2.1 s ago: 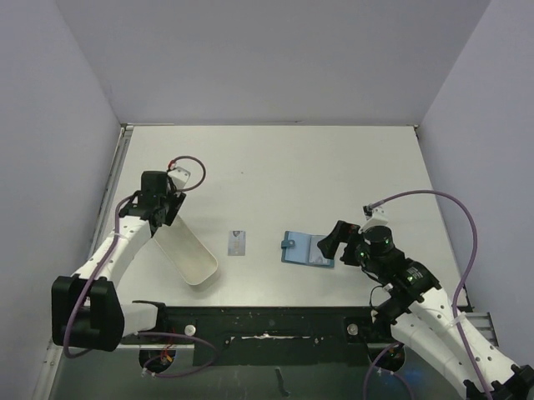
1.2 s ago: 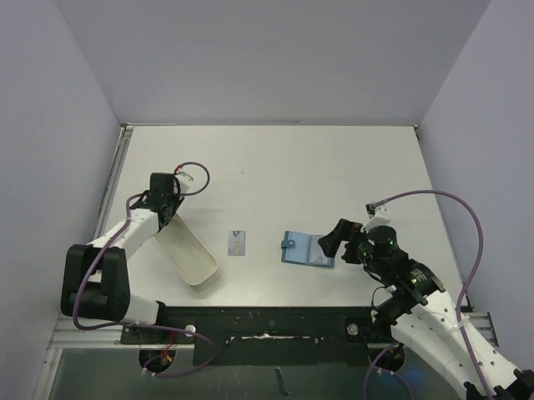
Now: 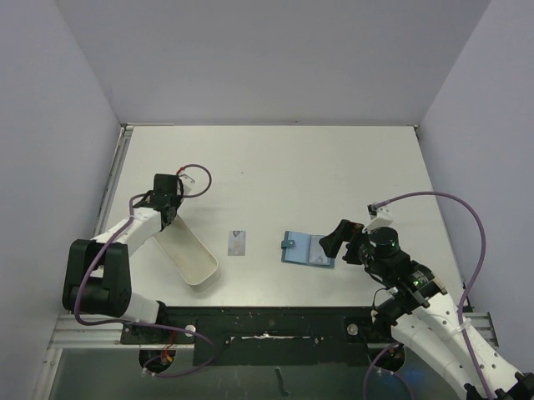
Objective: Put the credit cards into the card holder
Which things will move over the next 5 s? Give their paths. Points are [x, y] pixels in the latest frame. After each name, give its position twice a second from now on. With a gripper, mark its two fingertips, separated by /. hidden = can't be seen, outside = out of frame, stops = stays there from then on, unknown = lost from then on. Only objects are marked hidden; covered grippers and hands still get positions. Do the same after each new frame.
silver credit card: hidden hidden hidden hidden [205, 195] [215, 212] [218, 228] [229, 235] [237, 238] stops
silver credit card: [237, 242] [237, 242] [237, 242] [237, 242] [237, 242] [237, 242] [237, 242] [245, 245] [252, 247] stops
robot's left gripper: [154, 213]/[156, 214] [156, 213]/[156, 213] [158, 207]/[158, 207] [173, 190]/[173, 190] [206, 192]/[206, 192] [212, 213]/[212, 213] [213, 227]/[213, 227] [219, 228]/[219, 228] [234, 237]/[234, 237] [232, 231]/[232, 231] [237, 234]/[237, 234]
robot's right gripper: [321, 241]/[344, 245] [321, 241]/[345, 245] [321, 240]/[345, 245] [319, 241]/[342, 247] [307, 242]/[329, 247] [275, 247]/[299, 248] [259, 243]/[271, 243] [258, 246]/[267, 246] [261, 248]/[268, 248] [263, 247]/[269, 247] [266, 243]/[271, 244]

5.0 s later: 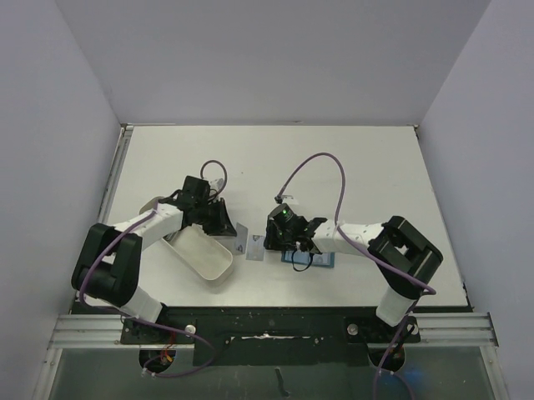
silver credit card: [240, 238] [242, 234] [239, 240] [240, 245] [244, 246] [246, 247] [248, 247] [251, 246] [253, 242] [254, 238] [255, 235]
silver credit card: [255, 248] [255, 248] [255, 248] [257, 248] [261, 248] [263, 247] [264, 245] [266, 240] stops
robot's left gripper: [236, 234]/[236, 234] [237, 230]/[237, 230] [227, 240]/[227, 240] [234, 241]/[234, 241] [238, 243]/[238, 243] [239, 245]/[239, 245] [241, 246]/[241, 246] [244, 247]/[244, 247] [247, 240]/[247, 240] [253, 228]/[253, 228] [250, 228]/[250, 228]
robot's right gripper: [266, 243]/[271, 244] [266, 243]/[272, 243] [266, 243]/[272, 243] [266, 243]/[271, 243] [263, 241]/[268, 241] [266, 242]/[272, 242] [265, 237]/[270, 238] [266, 231]/[271, 232] [268, 229]/[273, 230] [265, 232]/[270, 233] [269, 236]/[274, 237]

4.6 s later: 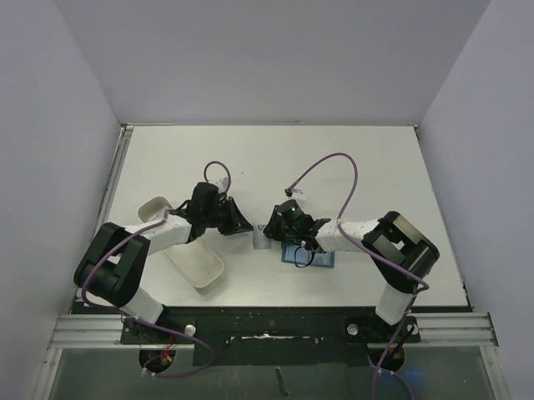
silver credit card: [255, 237] [255, 234] [254, 233] [254, 235] [258, 239] [262, 240] [264, 241] [266, 242] [274, 241] [276, 249] [280, 246]
silver credit card: [263, 238] [266, 238] [265, 236] [264, 236] [263, 234] [264, 234] [266, 234] [269, 235] [280, 232] [283, 238] [287, 233]
robot's left gripper: [253, 228]/[253, 228] [249, 229]/[249, 229] [251, 230]/[252, 230] [251, 232]/[251, 232] [256, 237]/[256, 237] [259, 237]/[259, 237] [262, 236]/[262, 236] [262, 237]/[262, 237] [273, 237]/[273, 237] [274, 243]/[274, 243] [277, 239]/[277, 239]
robot's right gripper: [265, 232]/[270, 233] [270, 237]/[275, 238] [268, 236]/[273, 236] [267, 235]/[272, 236] [265, 235]/[271, 236] [267, 237]/[273, 237] [267, 237]/[272, 238] [279, 234]/[289, 234] [285, 231]/[298, 227] [291, 234]/[291, 234] [296, 228]/[296, 228]

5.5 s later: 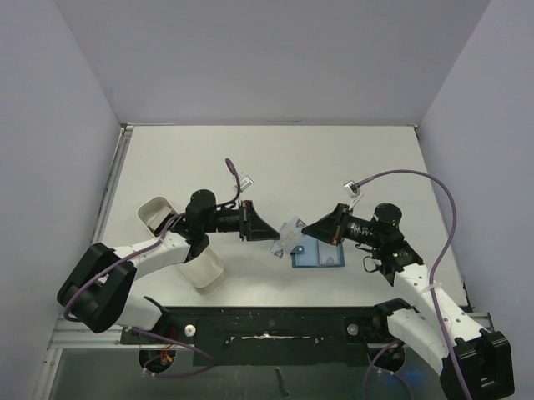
silver credit card: [284, 242] [278, 247] [288, 244] [305, 244] [302, 246] [293, 247] [290, 253] [292, 254] [293, 254] [294, 252] [296, 250]
silver credit card: [293, 231] [312, 223] [341, 235] [353, 241] [342, 241] [329, 250] [335, 249] [328, 250] [321, 251] stops
blue card holder: [317, 252] [317, 252] [317, 252] [316, 252] [309, 252] [297, 252] stops
robot's left gripper: [279, 236]/[279, 236] [273, 241]/[273, 241] [283, 239]/[283, 239] [303, 239]/[303, 239] [297, 241]/[297, 241] [289, 242]/[289, 242] stops
robot's right gripper: [304, 229]/[304, 229] [323, 221]/[323, 221] [349, 231]/[349, 231] [357, 238]/[357, 238] [346, 239]/[346, 239] [334, 247]/[334, 247] [341, 244]/[341, 244] [331, 237]/[331, 237] [329, 247]/[329, 247] stops

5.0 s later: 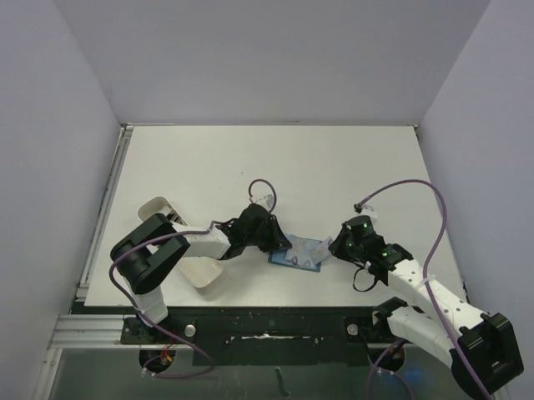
silver credit card: [295, 250] [298, 248] [298, 251] [299, 254] [300, 255] [300, 254] [300, 254] [303, 252] stops
silver credit card: [321, 251] [322, 252] [323, 252] [325, 250] [330, 247] [333, 250] [330, 251] [325, 253] [329, 255] [334, 253] [332, 252]
robot's left gripper: [291, 246]/[291, 246] [293, 244]/[293, 244] [293, 247]/[293, 247] [296, 250]/[296, 250] [295, 248]/[302, 247] [293, 247]/[301, 246] [294, 246]/[301, 245] [299, 248]/[306, 246] [295, 244]/[304, 243] [295, 246]/[304, 245] [297, 253]/[302, 253]

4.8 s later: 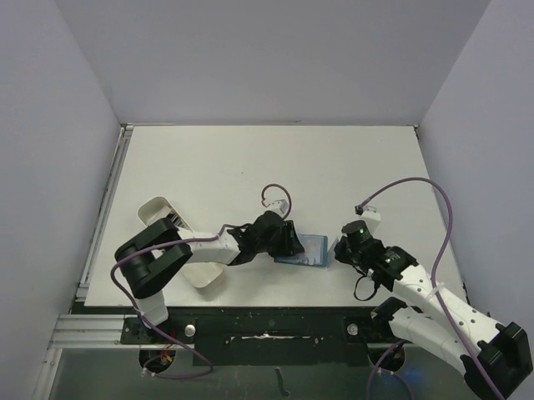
silver credit card: [306, 252] [306, 251] [306, 249] [305, 247] [304, 246] [302, 245] [301, 245] [296, 246] [299, 246] stops
silver credit card: [332, 252] [330, 252] [329, 253] [328, 252] [332, 244] [327, 231] [324, 229] [318, 239] [320, 244] stops
blue card holder: [301, 249] [299, 248] [297, 247] [295, 246] [294, 245] [294, 243] [293, 243] [292, 244] [293, 245] stops
robot's left gripper: [295, 251]/[303, 250] [303, 265]/[303, 265] [303, 267]/[303, 267] [303, 263]/[303, 263] [300, 260]/[301, 260] [281, 238]/[289, 238] [287, 242]/[295, 242] [288, 241]/[296, 241] [292, 242]/[295, 242] stops
robot's right gripper: [336, 249]/[336, 249] [334, 250]/[334, 250] [333, 250]/[333, 250] [332, 251]/[332, 251] [337, 238]/[337, 238] [333, 229]/[333, 229] [328, 224]/[328, 224] [326, 237]/[326, 237] [329, 241]/[329, 241] stops

